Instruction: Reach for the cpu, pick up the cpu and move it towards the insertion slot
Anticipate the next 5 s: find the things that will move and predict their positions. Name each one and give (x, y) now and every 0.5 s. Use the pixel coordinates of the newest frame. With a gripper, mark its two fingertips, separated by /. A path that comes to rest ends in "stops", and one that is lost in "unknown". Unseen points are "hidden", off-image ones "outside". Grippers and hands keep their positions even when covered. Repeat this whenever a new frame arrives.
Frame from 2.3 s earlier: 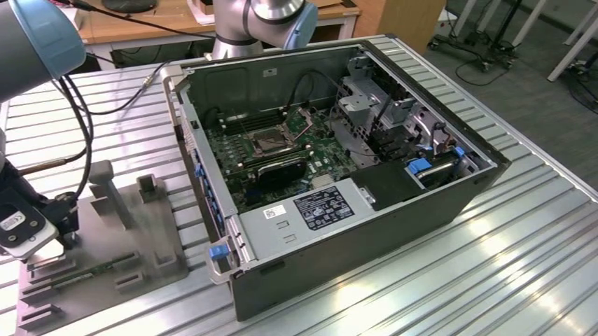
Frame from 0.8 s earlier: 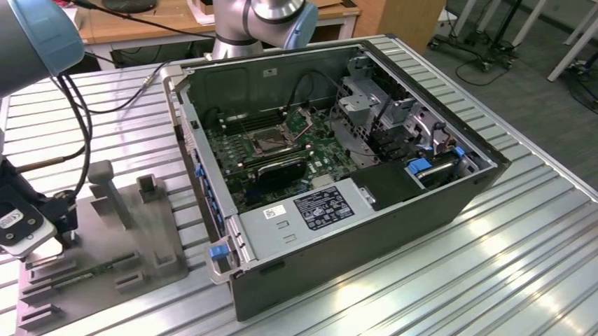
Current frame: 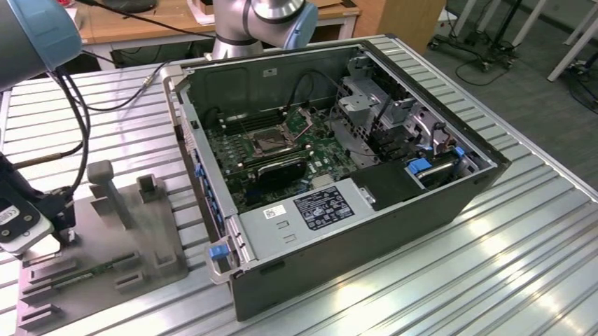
silver square CPU: (39, 247) (38, 246) (37, 245) (36, 244) (36, 243) (35, 242) (35, 242) (34, 241) (33, 240) stops

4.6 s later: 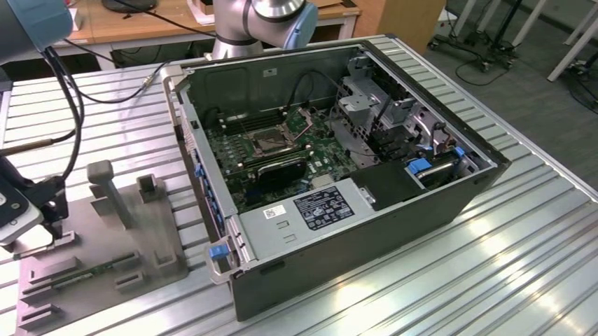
silver square CPU: (31, 239) (30, 238) (29, 236) (28, 235) (26, 233) (24, 232) (23, 231) (22, 230) stops

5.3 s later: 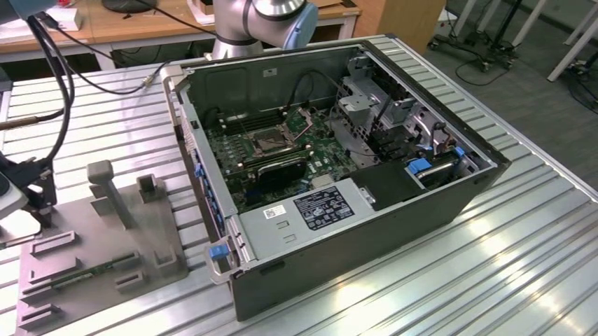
silver square CPU: (18, 226) (15, 223) (13, 220) (11, 218) (10, 217) (9, 215) stops
gripper: (134, 234)/(101, 240) (133, 232)/(100, 237) (132, 230)/(98, 235) (132, 229)/(97, 234) (131, 227)/(97, 233) stops

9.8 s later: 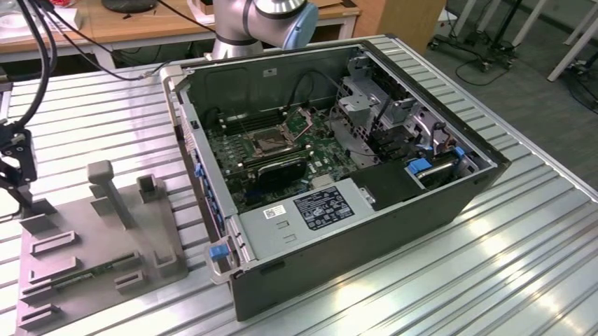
silver square CPU: (0, 203) (0, 202) (0, 201) (0, 200) (0, 198) (0, 197) (0, 197) (0, 196) (0, 194) stops
gripper: (126, 217)/(90, 222) (125, 215)/(89, 221) (124, 214)/(88, 219) (124, 213)/(87, 218) (123, 211)/(86, 216) (122, 210)/(85, 215) (122, 210)/(85, 215) (122, 209)/(85, 214) (121, 207)/(84, 213) stops

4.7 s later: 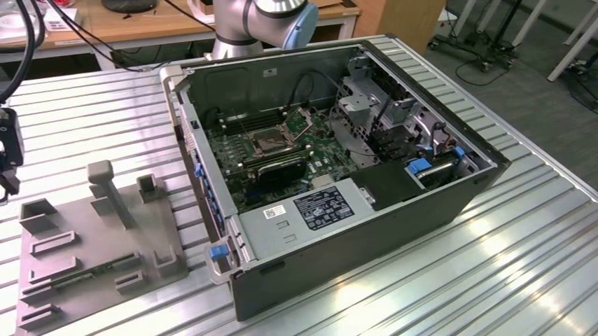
silver square CPU: (0, 190) (0, 189) (0, 188) (0, 187) (0, 187) (0, 185) (0, 182) (0, 179) (0, 177) (1, 175) (0, 171)
gripper: (120, 205)/(82, 211) (120, 204)/(82, 209) (120, 204)/(82, 209) (123, 203)/(85, 209) (126, 203)/(88, 208) (125, 200)/(87, 206) (123, 196)/(84, 201) (126, 196)/(87, 201) (133, 195)/(94, 200) (134, 194)/(96, 199) (133, 190)/(94, 195)

